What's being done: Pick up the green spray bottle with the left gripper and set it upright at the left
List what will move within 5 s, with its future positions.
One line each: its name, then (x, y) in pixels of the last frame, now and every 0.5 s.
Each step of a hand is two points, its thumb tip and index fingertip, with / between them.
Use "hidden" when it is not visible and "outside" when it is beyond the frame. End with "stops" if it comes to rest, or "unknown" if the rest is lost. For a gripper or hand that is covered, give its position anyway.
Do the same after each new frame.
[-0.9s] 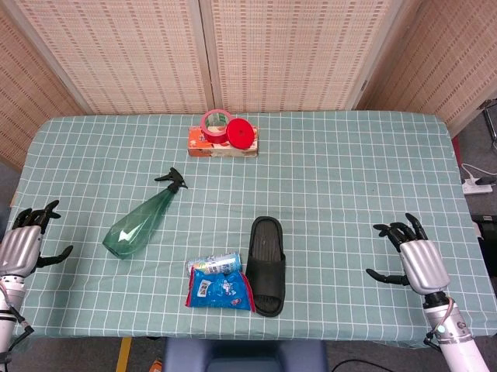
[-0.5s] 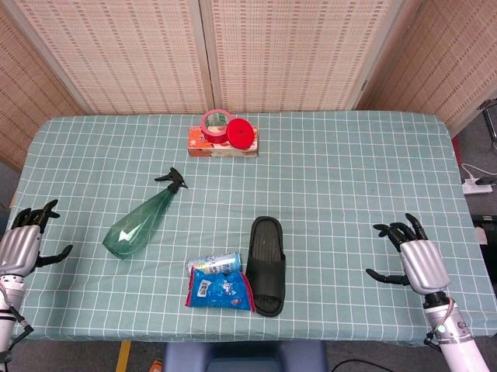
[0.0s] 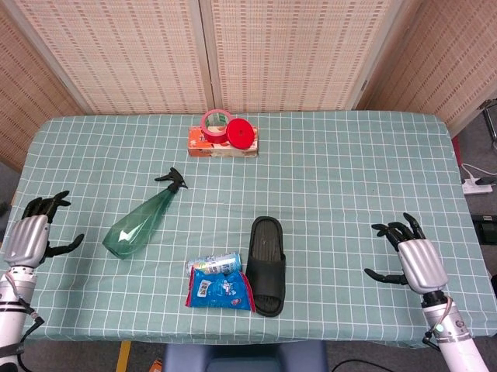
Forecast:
green spray bottle: (144, 221) (144, 221) (144, 221) (144, 221) (144, 221) (144, 221) (141, 220) (138, 215) (140, 202) (151, 153) (136, 134)
left robot hand: (83, 235)/(69, 191) (133, 213)/(126, 171) (137, 207)/(125, 169) (146, 206)/(130, 172) (160, 206)/(145, 178) (165, 207)/(151, 182) (163, 207)/(149, 185) (161, 205)/(146, 186) (162, 193)/(145, 172) (167, 158)/(149, 134) (148, 135)/(126, 114)

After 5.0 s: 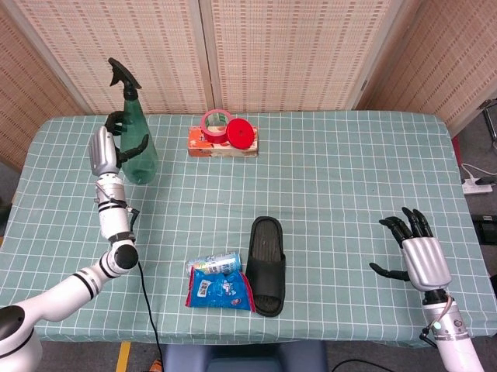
green spray bottle: (136, 134) (133, 129) (135, 152) (137, 180) (129, 191) (123, 201) (121, 207) stops
left robot hand: (148, 135)/(126, 114) (141, 132)/(117, 111) (141, 158)/(121, 133) (141, 186)/(123, 161) (133, 196)/(114, 171) (128, 208)/(104, 167) (127, 215)/(101, 171) (122, 220)/(101, 174) (118, 228)/(99, 179) (104, 227)/(84, 181) (78, 210)/(60, 170)
right robot hand: (370, 264)/(379, 221) (372, 262)/(382, 220) (375, 262)/(384, 221) (376, 263)/(384, 222) (376, 263)/(384, 222) (375, 263)/(382, 222) (374, 262)/(381, 221) (371, 262)/(378, 220) (369, 262)/(375, 220) (365, 263)/(372, 221) (361, 264)/(368, 222)

